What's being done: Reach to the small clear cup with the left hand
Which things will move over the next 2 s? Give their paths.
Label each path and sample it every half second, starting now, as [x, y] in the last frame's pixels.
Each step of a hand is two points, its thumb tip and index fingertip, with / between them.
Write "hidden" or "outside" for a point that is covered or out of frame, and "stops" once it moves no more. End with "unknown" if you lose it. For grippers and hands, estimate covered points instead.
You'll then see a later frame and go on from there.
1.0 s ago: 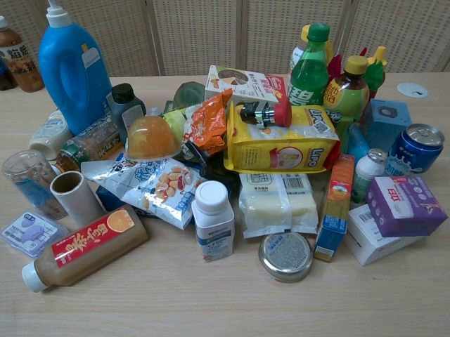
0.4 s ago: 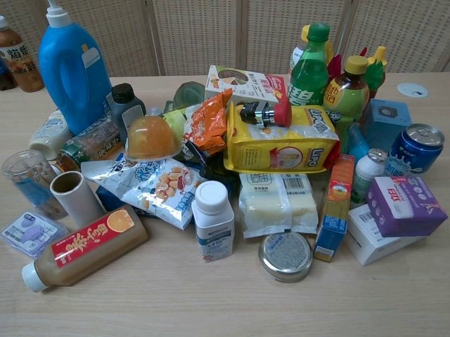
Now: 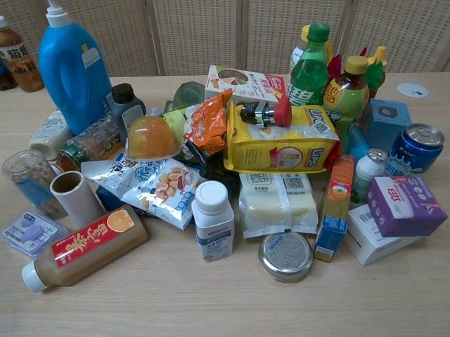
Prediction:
small clear plastic cup: [35, 185] [35, 185] [35, 185] [33, 190] [21, 164]
purple dental floss box: [33, 234] [32, 234] [33, 234] [16, 250] [10, 256]
left robot hand: outside outside [45, 201]/[39, 130] [53, 200]/[45, 157] [42, 167]/[32, 141]

